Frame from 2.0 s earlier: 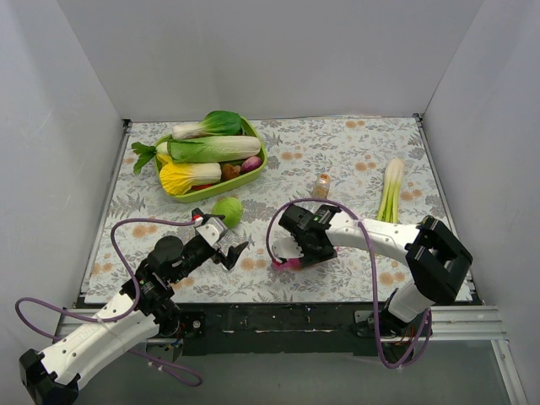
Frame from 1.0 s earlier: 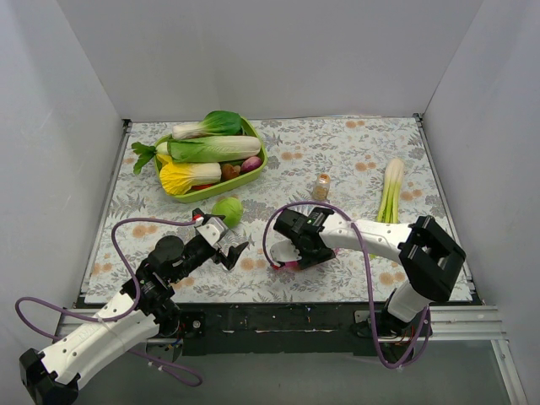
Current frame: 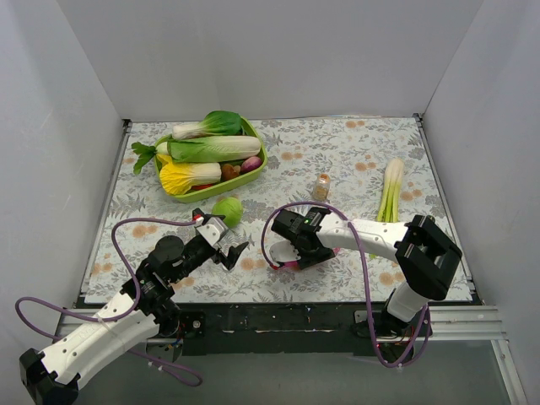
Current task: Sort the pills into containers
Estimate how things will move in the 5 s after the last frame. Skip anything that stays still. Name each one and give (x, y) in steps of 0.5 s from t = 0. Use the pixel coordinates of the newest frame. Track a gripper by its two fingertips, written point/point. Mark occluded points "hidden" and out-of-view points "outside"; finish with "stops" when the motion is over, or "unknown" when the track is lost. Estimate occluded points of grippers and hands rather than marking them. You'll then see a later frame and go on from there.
white pill bottle: hidden hidden hidden hidden hidden hidden hidden (316, 217) (322, 201) stops
robot's left gripper: (225, 216)/(248, 241) (225, 216)/(248, 241) (225, 216)/(248, 241) (225, 216)/(248, 241) (225, 216)/(248, 241) (225, 216)/(248, 241) (225, 216)/(248, 241) (226, 214)/(251, 234) (229, 251)/(258, 248) (213, 271)/(241, 267) (218, 261)/(237, 258)
robot's right gripper: (328, 253)/(321, 237) (329, 253)/(322, 237) (329, 253)/(322, 237) (329, 254)/(321, 238) (328, 254)/(320, 238) (329, 254)/(322, 238) (329, 252)/(324, 235) (322, 234)/(322, 217) (312, 208)/(314, 192) (316, 214)/(317, 196) (317, 216)/(317, 198)

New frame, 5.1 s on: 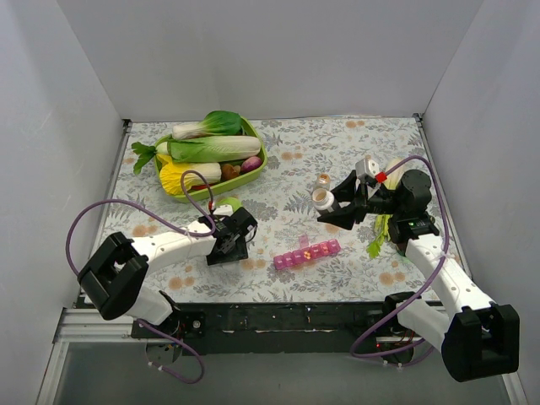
white pill bottle: (326, 202) (326, 204) (326, 208) (330, 214) (335, 220) (331, 225) (330, 227) (329, 230) (328, 234) stops
white bottle cap: hidden hidden hidden hidden (311, 221) (319, 222) (321, 223) (320, 226) (319, 230) stops
robot's left gripper: (218, 260)/(237, 257) (221, 264)/(237, 261) (231, 264)/(243, 263) (287, 239)/(295, 238) (310, 220)/(316, 217) (317, 221)/(324, 217) (318, 222)/(326, 218) (318, 223)/(326, 219) (319, 227)/(327, 223) (315, 231)/(322, 232) (312, 228)/(324, 232)
robot's right gripper: (317, 216)/(318, 198) (318, 215)/(319, 197) (319, 222)/(318, 204) (323, 227)/(325, 208) (331, 233)/(334, 215) (328, 238)/(330, 220) (328, 239)/(331, 221) (330, 239)/(333, 221) (330, 243)/(332, 225) (323, 252)/(324, 235) (319, 251)/(319, 234)

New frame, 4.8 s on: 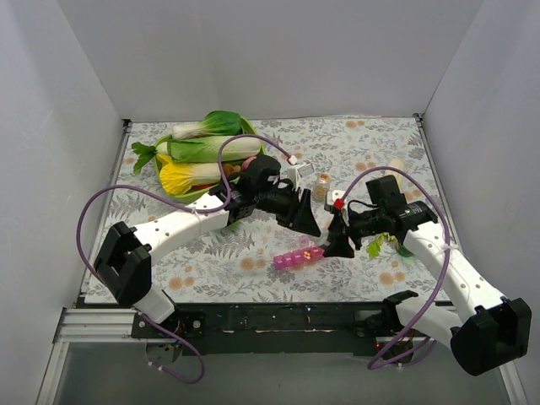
white pill bottle: (327, 239) (326, 233) (326, 228) (326, 226) (327, 224) (327, 222) (326, 225) (325, 228) (324, 233) (322, 238) (322, 239)
white bottle cap: (316, 235) (316, 229) (315, 224) (316, 221) (316, 219) (317, 217) (316, 220) (315, 223) (314, 228) (313, 234) (314, 234)
robot's left gripper: (313, 230)/(321, 233) (307, 222)/(325, 226) (283, 221)/(297, 216) (302, 221)/(315, 208) (309, 216)/(320, 205) (313, 219)/(323, 211) (315, 219)/(323, 214) (314, 221)/(322, 217) (311, 225)/(320, 222) (310, 232)/(318, 233) (313, 228)/(319, 230)
robot's right gripper: (322, 253)/(322, 237) (318, 249)/(318, 232) (322, 240)/(324, 221) (323, 231)/(327, 213) (323, 232)/(327, 214) (323, 233)/(327, 215) (323, 235)/(326, 216) (323, 237)/(326, 218) (320, 243)/(321, 225) (317, 254)/(318, 238) (316, 251)/(316, 236)

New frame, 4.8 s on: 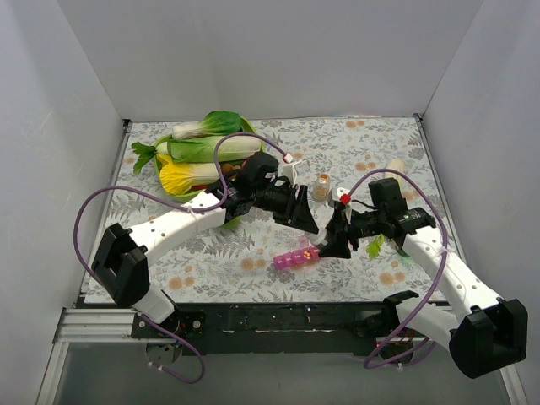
white pill bottle: (322, 239) (322, 240) (320, 237) (321, 228) (321, 219) (321, 218) (322, 218) (322, 218) (321, 219) (318, 227) (317, 232)
white bottle cap: (314, 234) (315, 236) (314, 232) (312, 222) (311, 216) (311, 214) (311, 213) (312, 213) (311, 215) (309, 221) (311, 226)
robot's left gripper: (311, 230)/(318, 231) (314, 229)/(319, 232) (309, 217)/(324, 222) (287, 212)/(305, 209) (298, 215)/(311, 199) (303, 214)/(314, 200) (308, 214)/(316, 204) (310, 212)/(318, 205) (309, 213)/(316, 207) (307, 219)/(316, 217) (312, 218)/(318, 220)
robot's right gripper: (317, 252)/(317, 237) (315, 254)/(314, 240) (315, 251)/(313, 236) (317, 243)/(317, 226) (318, 230)/(321, 211) (318, 229)/(322, 210) (318, 229)/(322, 210) (320, 229)/(323, 210) (318, 230)/(321, 212) (314, 242)/(315, 225) (311, 247)/(310, 233)

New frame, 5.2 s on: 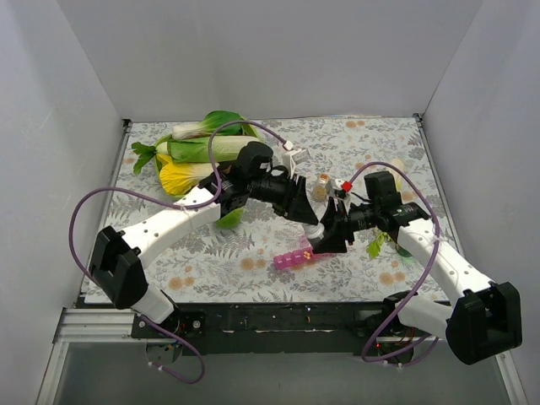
white pill bottle: (317, 234) (316, 230) (321, 218) (323, 217) (323, 218) (323, 219) (320, 227) (319, 231) (318, 230) (320, 222) (323, 218)
white bottle cap: (312, 228) (311, 224) (314, 213) (314, 213) (316, 213) (315, 215) (313, 222) (313, 226) (312, 225) (312, 218) (314, 214)
robot's left gripper: (313, 219)/(318, 222) (301, 195)/(316, 201) (288, 208)/(306, 200) (304, 212)/(320, 200) (309, 214)/(323, 205) (312, 213)/(322, 208) (311, 216)/(320, 217) (313, 218)/(319, 222) (309, 211)/(321, 221) (284, 195)/(301, 197) (296, 216)/(316, 203)
robot's right gripper: (311, 249)/(308, 235) (310, 246)/(307, 230) (315, 232)/(319, 215) (318, 229)/(322, 212) (318, 230)/(323, 213) (318, 231)/(322, 214) (314, 240)/(316, 223) (313, 245)/(313, 229) (311, 244)/(310, 227) (315, 237)/(316, 220) (320, 229)/(324, 211)

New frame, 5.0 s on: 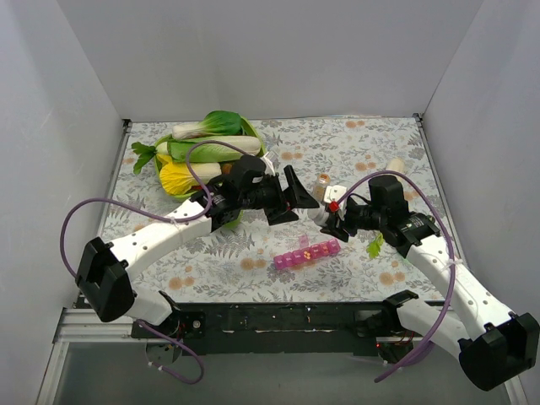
white pill bottle: (323, 218) (323, 218) (323, 220) (321, 225) (321, 229) (323, 223) (324, 219) (324, 220) (324, 221) (322, 226) (318, 234)
white bottle cap: (314, 213) (314, 213) (314, 216) (314, 220) (315, 224) (315, 218) (316, 215) (316, 215) (316, 216) (315, 222) (312, 229)
robot's left gripper: (298, 216)/(317, 203) (302, 214)/(319, 204) (309, 212)/(320, 206) (310, 214)/(319, 212) (312, 214)/(323, 220) (292, 195)/(304, 195) (295, 218)/(314, 204) (306, 218)/(322, 206) (314, 213)/(321, 209) (314, 223)/(319, 227) (287, 197)/(299, 212)
robot's right gripper: (320, 229)/(324, 211) (320, 229)/(324, 211) (320, 230)/(324, 212) (317, 237)/(320, 219) (314, 245)/(315, 229) (316, 239)/(317, 222) (320, 231)/(325, 214) (321, 231)/(325, 213) (320, 231)/(325, 214) (315, 247)/(316, 231) (313, 250)/(312, 233)

